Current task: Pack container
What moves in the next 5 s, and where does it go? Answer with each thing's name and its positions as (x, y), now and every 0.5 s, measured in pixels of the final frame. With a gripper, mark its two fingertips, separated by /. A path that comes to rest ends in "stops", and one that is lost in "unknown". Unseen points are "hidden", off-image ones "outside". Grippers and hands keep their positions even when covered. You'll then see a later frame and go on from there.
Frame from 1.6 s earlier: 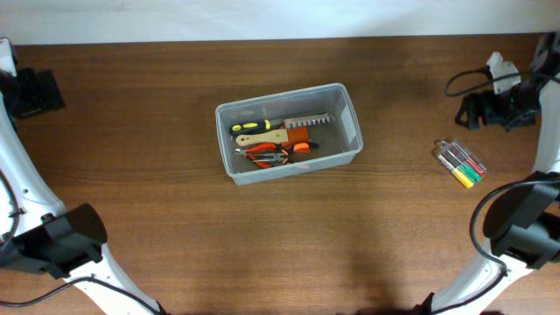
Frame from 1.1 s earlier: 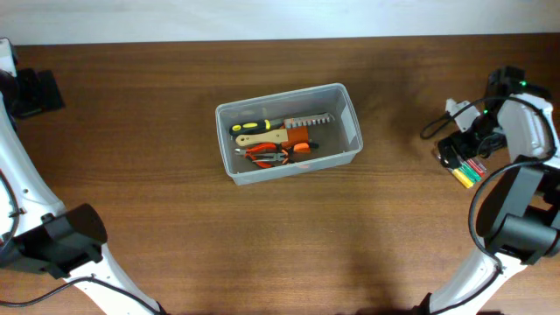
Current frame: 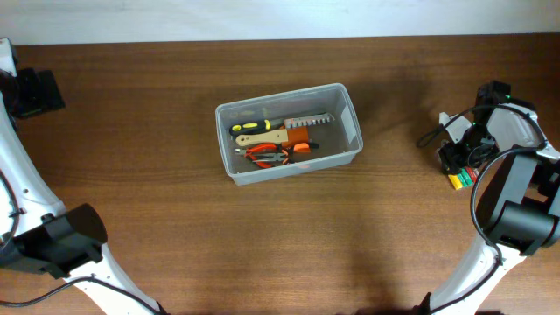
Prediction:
clear case of colored screwdrivers: (458, 164) (430, 129) (396, 114) (353, 130) (309, 147) (291, 153) stops
robot's right gripper: (447, 171)/(467, 162) (439, 159)/(461, 160) (337, 85)/(359, 75) (292, 130)/(294, 109) (288, 148)/(299, 114) (284, 81)/(321, 42) (337, 102)/(393, 47) (479, 167)/outside (472, 194)/(558, 166) (397, 201)/(449, 192) (390, 206)/(434, 203)

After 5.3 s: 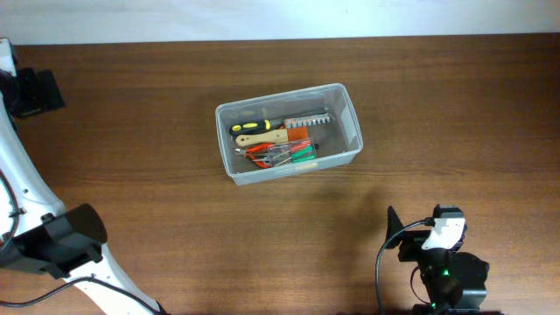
robot's left gripper: (2, 120)/(57, 103) (2, 120)/(57, 103) (2, 120)/(57, 103) (2, 120)/(57, 103) (2, 120)/(57, 104) (5, 33)/(61, 22) outside/(87, 46) (90, 125)/(154, 134) (141, 184)/(190, 192) (145, 203)/(191, 205) (137, 205)/(184, 203)

